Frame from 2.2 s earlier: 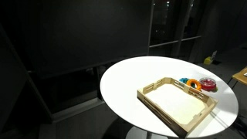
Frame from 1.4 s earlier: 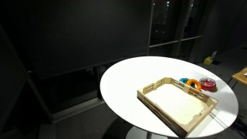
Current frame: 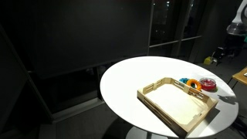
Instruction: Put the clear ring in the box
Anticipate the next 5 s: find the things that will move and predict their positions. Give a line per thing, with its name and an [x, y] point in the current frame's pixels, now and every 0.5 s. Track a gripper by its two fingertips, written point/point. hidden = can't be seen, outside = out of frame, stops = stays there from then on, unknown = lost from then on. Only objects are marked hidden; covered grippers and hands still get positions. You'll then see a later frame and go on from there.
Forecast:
clear ring: [208, 82] [208, 82] [208, 82] [208, 82] [208, 82] [208, 82] [207, 81] [206, 79] [206, 77] [205, 75] [203, 73]
gripper: [228, 65]/[215, 66] [227, 68]/[215, 69] [227, 70]/[214, 72] [224, 76]/[211, 78] [222, 80]/[209, 82] [219, 82]/[209, 83] [214, 82]/[210, 83] [212, 81]/[208, 81] [212, 79]/[208, 80] [210, 77]/[206, 78] [207, 75]/[203, 75]

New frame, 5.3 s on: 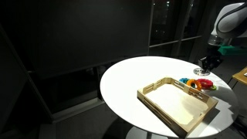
clear ring: [202, 72] [200, 73] [193, 76] [184, 81] [178, 88] [178, 95] [178, 98] stops
gripper: [207, 74]/[203, 75] [206, 75]/[202, 75] [197, 77]/[194, 78] [189, 82]/[186, 82] [183, 88]/[180, 90] [182, 96]/[179, 97] [184, 97]/[179, 99] [187, 93]/[177, 98] [193, 88]/[183, 92] [202, 79]/[192, 83] [208, 67]/[198, 70]

